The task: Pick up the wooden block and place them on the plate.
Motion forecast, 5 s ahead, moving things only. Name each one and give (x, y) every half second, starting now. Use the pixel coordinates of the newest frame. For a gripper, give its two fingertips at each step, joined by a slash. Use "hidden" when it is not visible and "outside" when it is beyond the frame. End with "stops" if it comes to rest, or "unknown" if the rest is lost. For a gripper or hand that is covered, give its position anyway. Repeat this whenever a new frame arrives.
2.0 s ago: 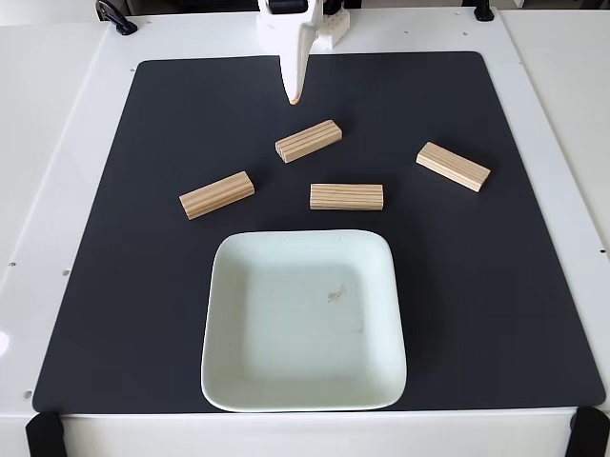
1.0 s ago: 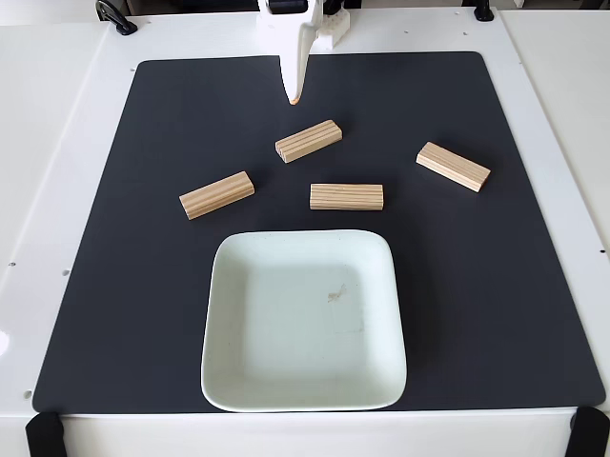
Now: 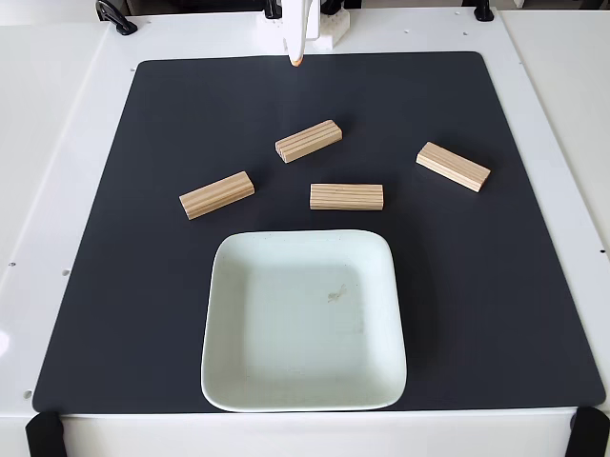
wooden block: (309, 141) (309, 141) (309, 141) (309, 141) (309, 141) (309, 141) (309, 141) (309, 141) (317, 135) (327, 128) (337, 121)
gripper: (296, 70)/(296, 70) (301, 68)/(301, 68) (289, 81)/(289, 81) (280, 81)/(324, 99) (285, 114)/(325, 133) (295, 127)/(331, 149) (295, 136)/(330, 160) (300, 137)/(334, 161) (306, 144)/(343, 167) (310, 146)/(321, 153) (325, 141)/(337, 146)

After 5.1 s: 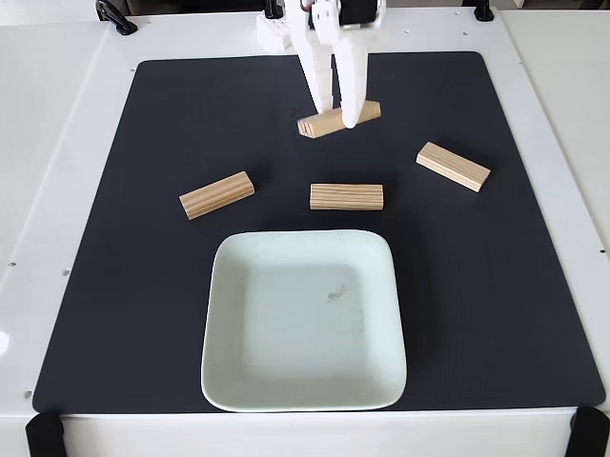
wooden block: (339, 120) (312, 213) (285, 306) (297, 345) (308, 345) (313, 344) stops
gripper: (327, 126)/(338, 129) (301, 216)/(304, 220) (269, 338)/(266, 346) (300, 349)/(299, 358) (313, 349)/(313, 359) (320, 347)/(326, 386) (302, 163)/(302, 163) (246, 145)/(246, 145) (183, 176)/(183, 176) (204, 173)/(204, 173) (199, 173)/(219, 200)

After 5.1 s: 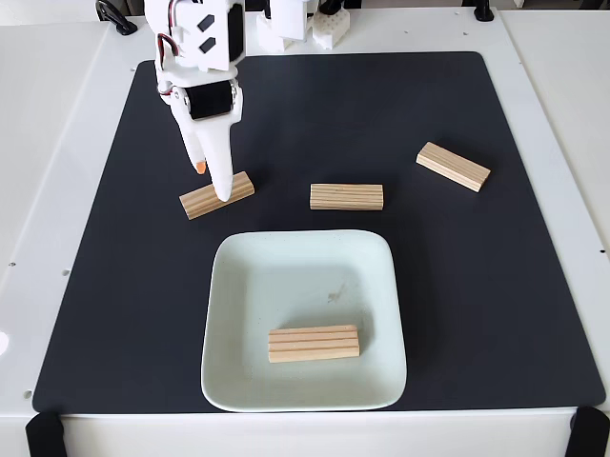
wooden block: (217, 195) (217, 195) (217, 195) (217, 195) (213, 192) (204, 186) (253, 170) (257, 289) (288, 330) (291, 346) (310, 365)
gripper: (200, 174)/(220, 201) (210, 174)/(231, 201) (217, 184)/(238, 212) (215, 189)/(235, 218) (212, 188)/(219, 198) (209, 184)/(214, 193) (250, 175)/(252, 180) (256, 298)/(254, 305) (295, 332)/(295, 340) (299, 349)/(300, 357) (320, 349)/(322, 357)

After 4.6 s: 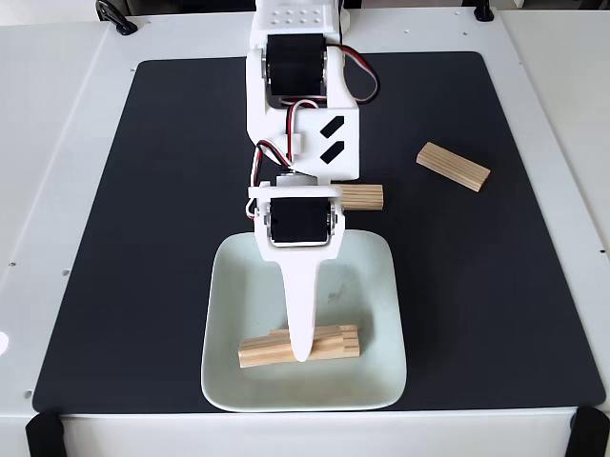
wooden block: (292, 347) (312, 367) (320, 370) (317, 364) stops
gripper: (300, 349)/(301, 358) (323, 349)/(326, 357) (331, 349)/(339, 369) (319, 256)/(328, 269) (311, 160)/(320, 174) (323, 138)/(323, 138) (339, 180)/(339, 180) (338, 179)/(343, 201) (330, 171)/(334, 198) (334, 178)/(337, 205) (336, 184)/(339, 211)

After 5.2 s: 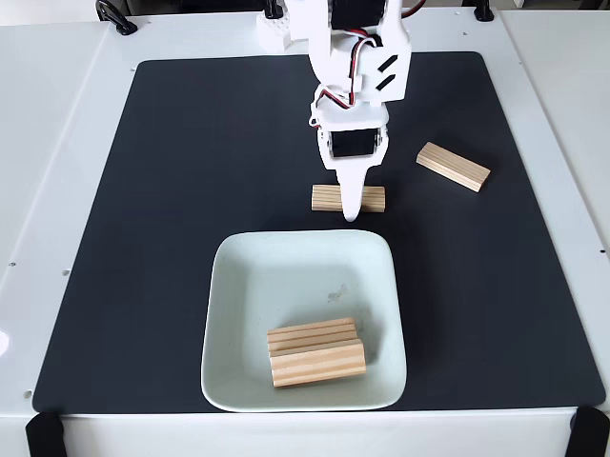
wooden block: (349, 198) (349, 198) (352, 196) (327, 150) (311, 209) (291, 281) (273, 295) (283, 295) (307, 300) (303, 316) (301, 288)
gripper: (343, 190)/(347, 217) (342, 191)/(344, 216) (347, 194)/(349, 205) (323, 143)/(326, 149) (300, 211)/(300, 218) (291, 284)/(291, 293) (271, 297)/(272, 307) (282, 298)/(283, 307) (302, 298)/(305, 307) (302, 298)/(312, 327) (304, 234)/(314, 251)

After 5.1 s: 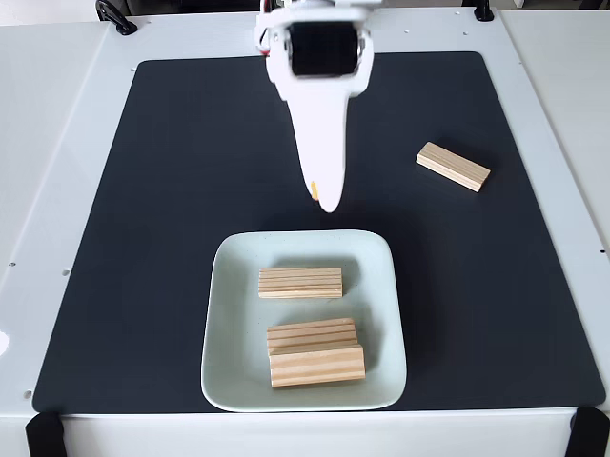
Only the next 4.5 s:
gripper: (318, 201)/(327, 211) (367, 136)/(367, 136) (414, 151)/(414, 151) (413, 139)/(413, 139) (415, 146)/(450, 130) (406, 140)/(464, 114) (406, 170)/(462, 144) (417, 178)/(473, 151) (432, 173)/(485, 145) (442, 183)/(498, 157)

